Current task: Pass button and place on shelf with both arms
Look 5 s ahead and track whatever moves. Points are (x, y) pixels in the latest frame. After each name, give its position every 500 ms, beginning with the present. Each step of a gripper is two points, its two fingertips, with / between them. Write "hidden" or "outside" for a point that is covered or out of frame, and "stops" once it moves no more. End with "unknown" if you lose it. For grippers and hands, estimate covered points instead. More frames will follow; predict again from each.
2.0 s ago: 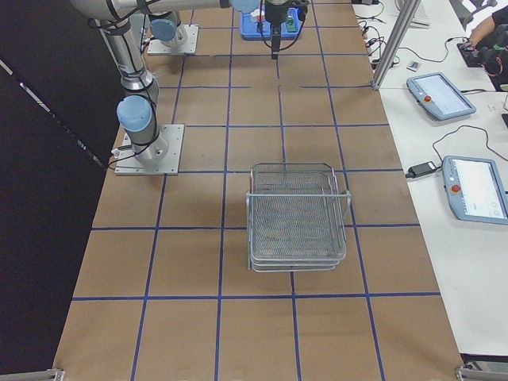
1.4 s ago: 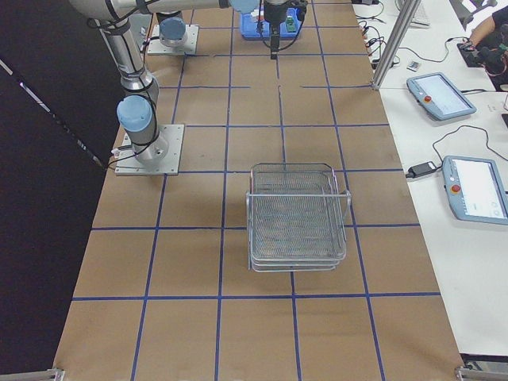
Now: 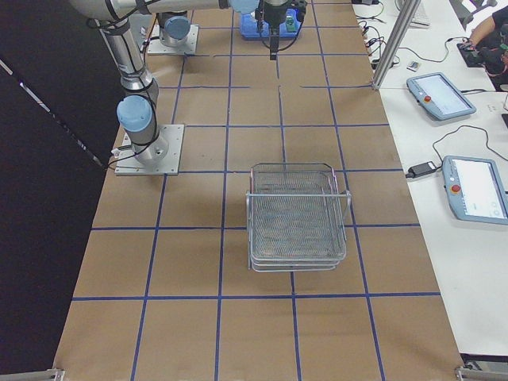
right gripper: (273, 60)/(273, 56) (274, 58)/(274, 53) (274, 55)/(274, 51) (272, 51)/(272, 47) (266, 46)/(266, 41) (261, 48)/(261, 43) (256, 57)/(256, 51) (258, 52)/(258, 47) (261, 43)/(261, 39) (264, 27)/(263, 22) (267, 18)/(263, 15)

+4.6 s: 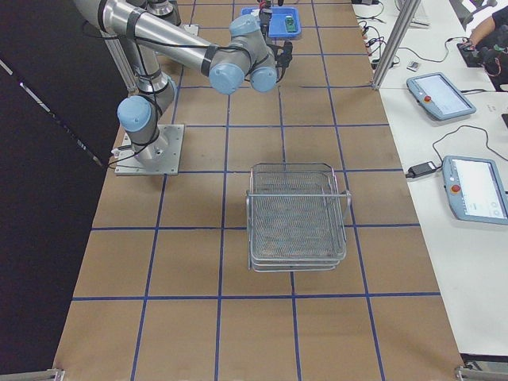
red and black push button: (264, 10) (265, 10) (265, 10) (266, 10) (266, 10) (267, 10) hidden hidden hidden hidden (277, 183)
right gripper: (265, 23)/(264, 17) (267, 17)/(263, 14) (268, 13)/(262, 12) (269, 12)/(264, 12) (269, 12)/(264, 12) (269, 11)/(264, 11) (268, 32)/(265, 31) (266, 65)/(266, 61) (269, 100)/(268, 96) (273, 136)/(272, 131) (276, 173)/(275, 167)

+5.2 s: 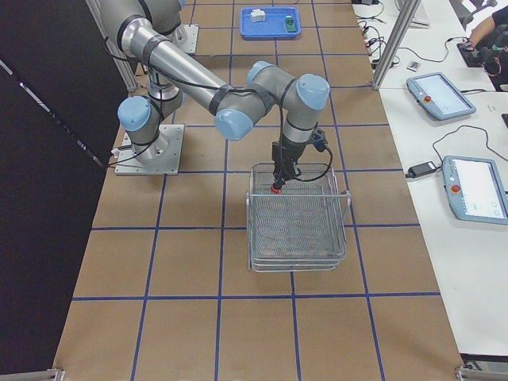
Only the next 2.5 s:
right gripper: (278, 186)/(276, 180) (288, 182)/(277, 169) (294, 164)/(278, 147) (290, 115)/(283, 102) (283, 82)/(280, 73) (275, 63)/(275, 57)

